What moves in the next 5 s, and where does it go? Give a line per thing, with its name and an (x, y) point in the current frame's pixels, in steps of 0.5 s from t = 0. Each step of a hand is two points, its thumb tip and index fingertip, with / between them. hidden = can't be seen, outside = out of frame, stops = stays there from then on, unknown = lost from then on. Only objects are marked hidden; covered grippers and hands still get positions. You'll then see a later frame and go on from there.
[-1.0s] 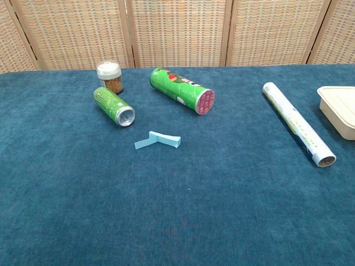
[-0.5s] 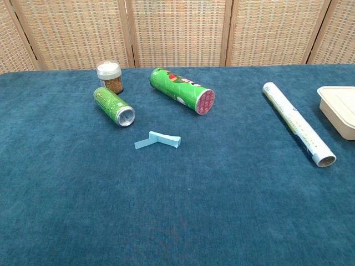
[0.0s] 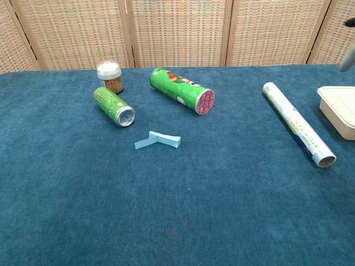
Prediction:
light blue sticky note pad: (165, 139) (165, 139) (165, 139) (165, 139) (165, 139) (165, 139) (164, 139) (159, 136) (153, 121) (164, 98) (166, 91)
light blue paper strip: (146, 142) (146, 142) (146, 142) (146, 142) (146, 142) (146, 142) (146, 143) (142, 142) (135, 129) (145, 105) (147, 93)
left robot hand: outside outside outside outside outside outside outside outside outside (38, 83)/(41, 50) (84, 95)/(86, 70)
right robot hand: (354, 91)/(342, 69) (236, 101)/(225, 83) (187, 142)/(179, 126) (184, 146)/(177, 130) (179, 146)/(174, 132) (174, 149)/(172, 135) (174, 144)/(174, 136) (170, 141)/(171, 134) (165, 127)/(166, 120) (177, 104)/(179, 97) (179, 98)/(182, 91)

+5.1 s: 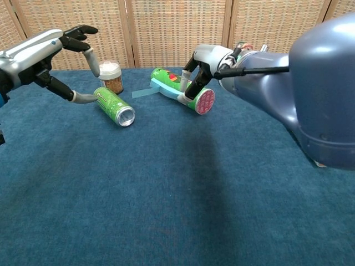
light blue sticky note pad: (166, 90) (163, 87) (164, 85) (164, 86) (165, 84) (165, 84) (181, 90) (183, 112) (181, 139) stops
light blue paper strip: (147, 91) (143, 88) (143, 85) (144, 86) (144, 81) (145, 81) (118, 72) (71, 82) (57, 145) (60, 148) (60, 148)
left robot hand: (96, 98)/(97, 75) (131, 92)/(130, 71) (141, 90)/(139, 73) (143, 93)/(138, 78) (140, 84)/(138, 78) (143, 85)/(141, 79) (114, 80)/(112, 74) (66, 86)/(62, 79) (43, 104)/(48, 49) outside outside
right robot hand: (179, 98)/(182, 91) (174, 95)/(178, 87) (175, 93)/(179, 86) (176, 94)/(180, 86) (176, 92)/(180, 85) (177, 93)/(181, 86) (193, 97)/(196, 90) (196, 115)/(198, 107) (203, 106)/(204, 54) (274, 83)/(265, 15) (353, 89)/(342, 13)

